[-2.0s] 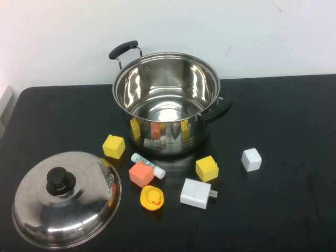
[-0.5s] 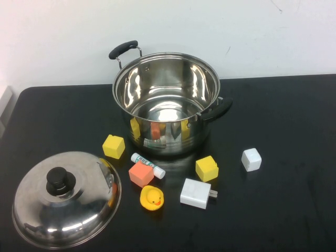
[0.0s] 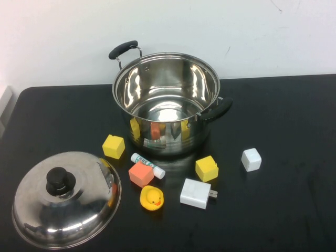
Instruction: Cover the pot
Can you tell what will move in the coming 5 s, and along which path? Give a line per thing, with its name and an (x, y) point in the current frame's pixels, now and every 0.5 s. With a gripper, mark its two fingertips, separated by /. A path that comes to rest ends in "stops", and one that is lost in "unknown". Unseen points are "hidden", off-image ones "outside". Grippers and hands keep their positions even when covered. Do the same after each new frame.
steel lid with black knob: (67, 199) (67, 199) (67, 199) (67, 199) (67, 199) (65, 198) (78, 180) (113, 136) (147, 92) (169, 69) (170, 79)
robot's left gripper: outside outside outside (16, 131)/(32, 132) (32, 155)/(62, 157) (52, 166)/(74, 168) (44, 158)/(62, 158) (30, 58)/(50, 56) (133, 18)/(151, 21) (173, 40)/(189, 44) (177, 46)/(193, 50)

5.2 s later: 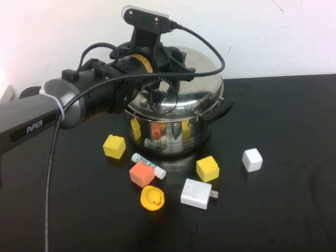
steel lid with black knob: (171, 82) (164, 80) (160, 80) (159, 81) stops
steel pot with black handles: (169, 101) (164, 100) (162, 100) stops
robot's left gripper: (178, 47)/(194, 51) (166, 46)/(181, 49) (165, 47)/(180, 50) (164, 50)/(179, 52) (163, 50)/(179, 52) outside outside (29, 158)/(29, 159) (29, 191)/(29, 191) (5, 186)/(5, 186) outside

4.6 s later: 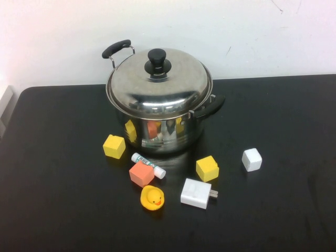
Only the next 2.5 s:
robot's left gripper: outside outside (1, 251)/(1, 250) stops

